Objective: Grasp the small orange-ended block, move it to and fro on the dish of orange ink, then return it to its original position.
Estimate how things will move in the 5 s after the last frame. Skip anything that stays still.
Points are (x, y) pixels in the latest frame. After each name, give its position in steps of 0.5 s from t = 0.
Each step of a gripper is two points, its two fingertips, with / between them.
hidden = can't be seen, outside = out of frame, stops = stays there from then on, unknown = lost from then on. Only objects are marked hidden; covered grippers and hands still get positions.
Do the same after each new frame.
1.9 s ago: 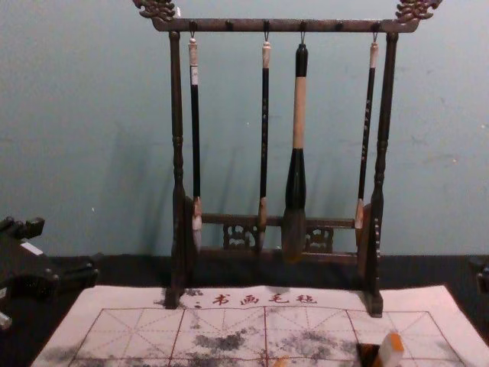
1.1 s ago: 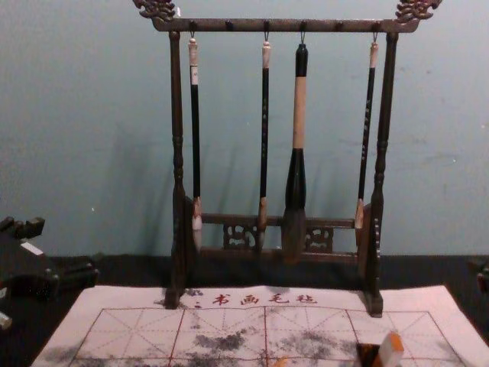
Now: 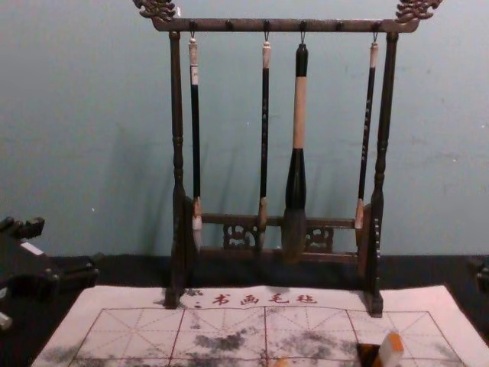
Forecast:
small orange-ended block: (387, 359) (387, 359) (387, 359) (387, 359) (388, 359) (390, 359) (391, 359) (392, 358) (391, 357) (391, 340) (385, 321)
robot's right gripper: (474, 263)/outside (472, 311)/outside outside outside/(447, 346) (363, 362)/(425, 332) (363, 361)/(425, 331) (372, 356)/(414, 336) (390, 350)/(403, 344) (393, 349)/(402, 345) (393, 342)/(402, 338) (401, 294)/(410, 290)

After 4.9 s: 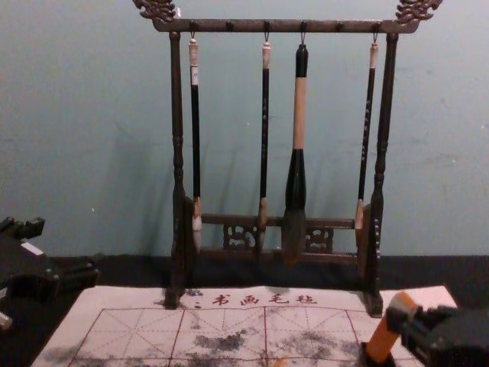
small orange-ended block: (390, 327) (366, 298) (335, 284) (285, 327) (274, 343) (273, 349) (271, 351) (280, 352) (280, 356) (277, 361) (271, 364)
robot's right gripper: (396, 311)/(405, 307) (406, 241)/(414, 237) (334, 267)/(340, 261) (283, 312)/(289, 305) (272, 327)/(278, 320) (270, 337)/(276, 331) (267, 341)/(273, 334) (277, 339)/(283, 332) (288, 346)/(294, 339) (284, 360)/(289, 352) outside/(272, 361)

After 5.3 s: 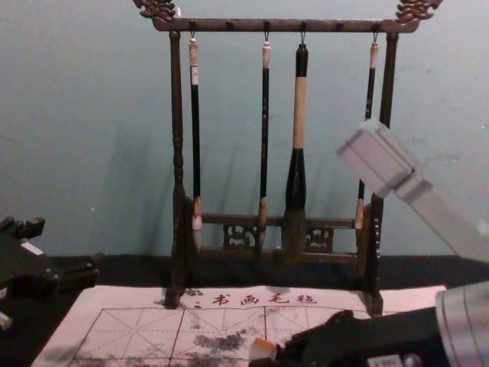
small orange-ended block: (261, 363) (252, 359) (260, 355) (274, 353) (285, 354) (293, 357) (286, 361) (269, 363) (254, 362) (258, 356) (274, 350)
robot's right gripper: (257, 365)/(263, 359) (248, 358)/(254, 350) (257, 346)/(263, 339) (272, 341)/(278, 334) (283, 345)/(289, 338) (292, 351)/(298, 345) (287, 362)/(292, 355) outside/(271, 360) (248, 363)/(254, 355) (254, 349)/(260, 342) (271, 340)/(277, 333)

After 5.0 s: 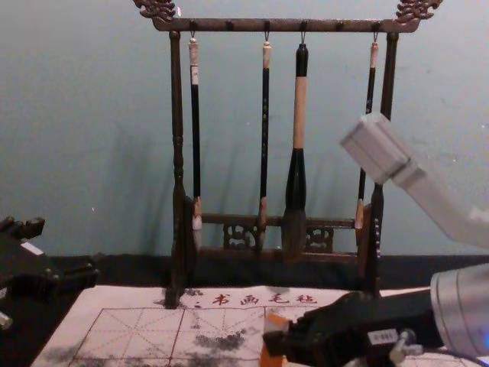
small orange-ended block: (274, 350) (287, 352) (291, 357) (287, 362) (267, 365) (259, 360) (264, 353) (270, 349) (286, 309) (342, 267) (393, 283)
robot's right gripper: (271, 340)/(277, 333) (285, 342)/(291, 336) (292, 349)/(298, 342) (284, 365)/(290, 357) outside/(269, 362) (253, 357)/(259, 350) (261, 344)/(267, 337) (268, 339)/(274, 333) (281, 297)/(287, 291) (345, 237)/(351, 233) (404, 271)/(411, 266)

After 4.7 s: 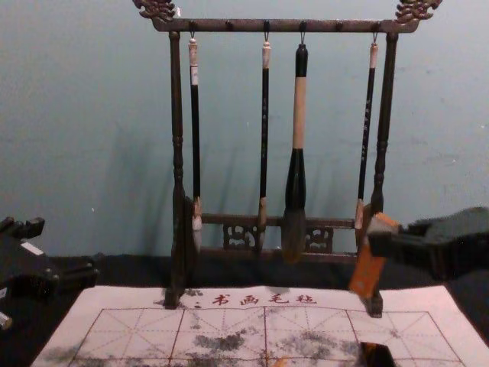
small orange-ended block: (373, 255) (406, 301) (401, 313) (396, 325) (390, 328) (385, 334) (382, 347) (380, 354) (380, 354) (378, 355) (376, 356)
robot's right gripper: (378, 240)/(384, 236) (406, 288)/(413, 282) (398, 301)/(405, 296) (396, 314)/(404, 309) (392, 308)/(399, 304) (387, 315)/(395, 311) (380, 340)/(388, 335) (379, 347)/(386, 342) (373, 349)/(389, 339) (358, 356)/(400, 332) (350, 338)/(403, 308)

